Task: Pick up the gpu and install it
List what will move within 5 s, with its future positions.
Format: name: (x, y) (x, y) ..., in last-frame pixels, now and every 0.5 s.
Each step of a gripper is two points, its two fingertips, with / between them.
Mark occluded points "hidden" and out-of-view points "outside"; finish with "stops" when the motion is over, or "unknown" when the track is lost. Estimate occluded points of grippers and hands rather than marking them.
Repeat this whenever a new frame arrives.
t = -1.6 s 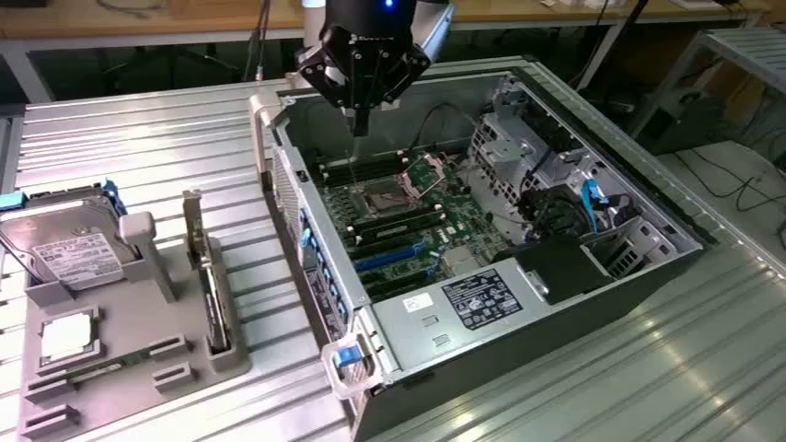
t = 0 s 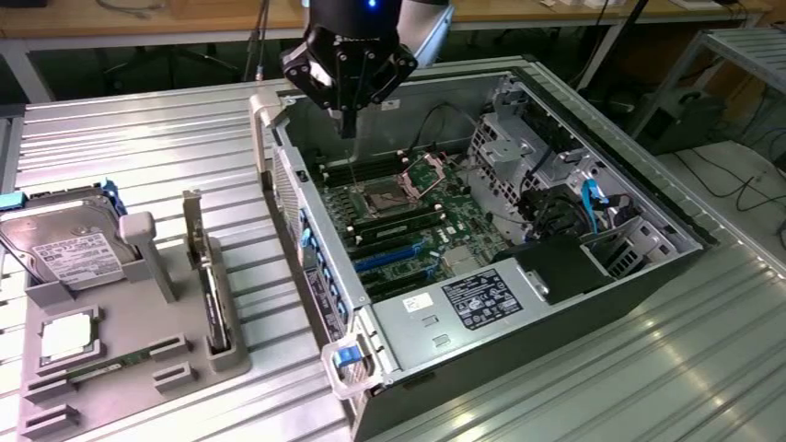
gripper: (347, 133)/(346, 133) (343, 134)/(343, 134) (338, 135)/(337, 135) (332, 136)/(332, 136) (326, 137)/(325, 137) (320, 138)/(319, 138) (314, 139)/(314, 139) (309, 140)/(309, 140) (306, 141)/(306, 141) (302, 142)/(301, 142) (296, 143)/(296, 143)

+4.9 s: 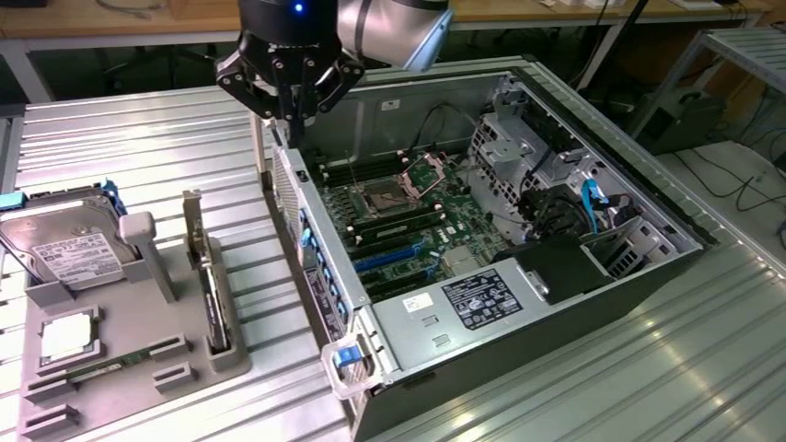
gripper: (297, 143)/(297, 143) (292, 144)/(291, 144) (288, 145)/(287, 145) (282, 146)/(282, 146) (279, 147)/(279, 147) (276, 148)/(275, 148) (273, 149)/(272, 149) (271, 149)/(270, 149) (267, 150)/(266, 150) (261, 151)/(261, 151) (256, 152)/(255, 153)

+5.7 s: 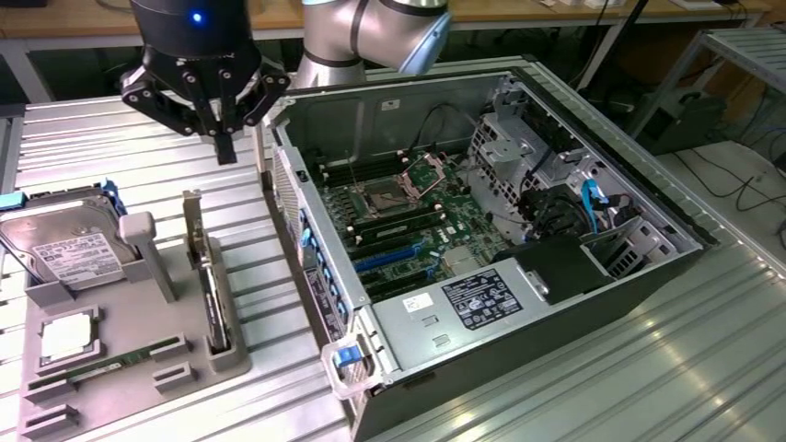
gripper: (228, 159)/(227, 159) (221, 160)/(220, 160) (215, 161)/(214, 162) (209, 163)/(208, 163) (203, 164)/(202, 164) (196, 166)/(196, 166) (190, 167)/(189, 167) (185, 168)/(185, 168) (181, 169)/(181, 170) (176, 171)/(175, 171) (172, 172)/(171, 172)

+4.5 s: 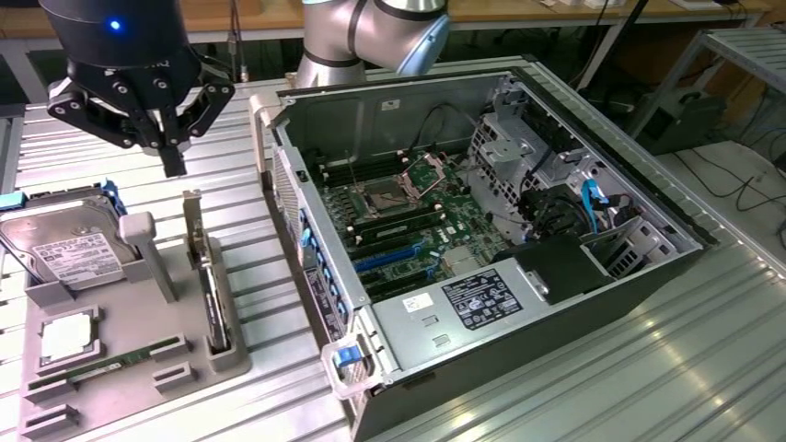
gripper: (176, 171)/(175, 171) (172, 172)/(171, 172) (167, 173)/(166, 173) (162, 174)/(161, 174) (156, 176)/(155, 176) (154, 176)/(153, 176) (154, 176)/(153, 176) (154, 176)/(153, 176) (165, 174)/(142, 179) (176, 171)/(130, 180) (187, 176)/(119, 189)

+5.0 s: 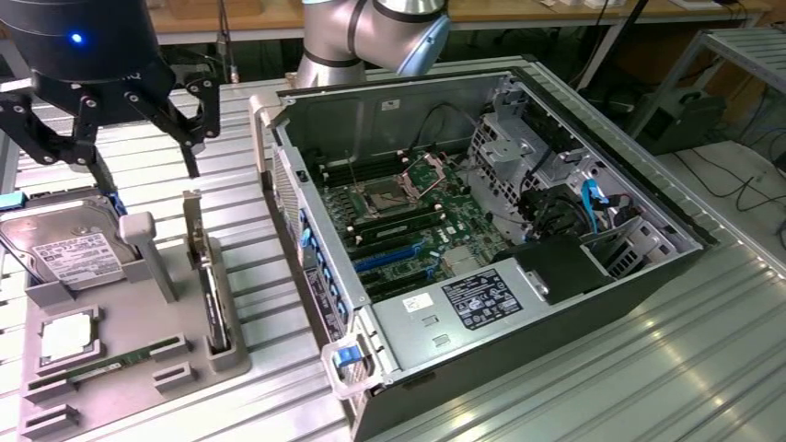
gripper: (187, 176)/(119, 189) (200, 190)/(123, 206) (208, 195)/(133, 210) (210, 196)/(136, 211) (211, 199)/(138, 214) (212, 203)/(139, 219) (213, 206)/(140, 221) (214, 208)/(141, 223) (214, 211)/(143, 226) stops

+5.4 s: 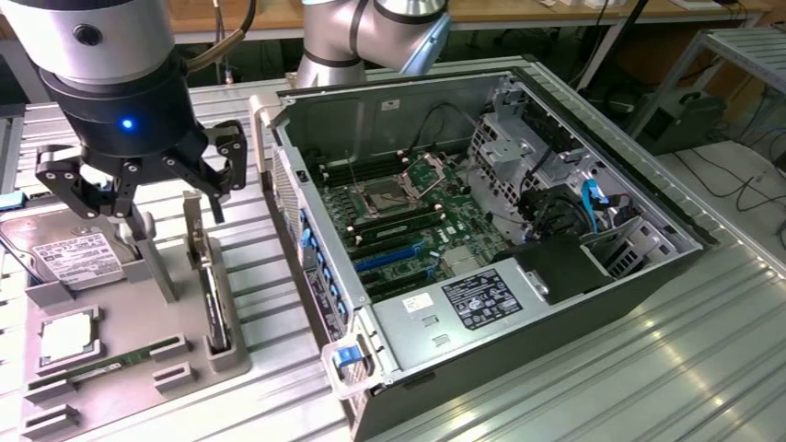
gripper: (216, 218)/(146, 233) (217, 220)/(147, 235) (217, 222)/(148, 237) (218, 224)/(149, 239) (218, 225)/(150, 241) (219, 227)/(151, 243) (219, 229)/(151, 244) (219, 230)/(152, 246) (220, 232)/(153, 248) stops

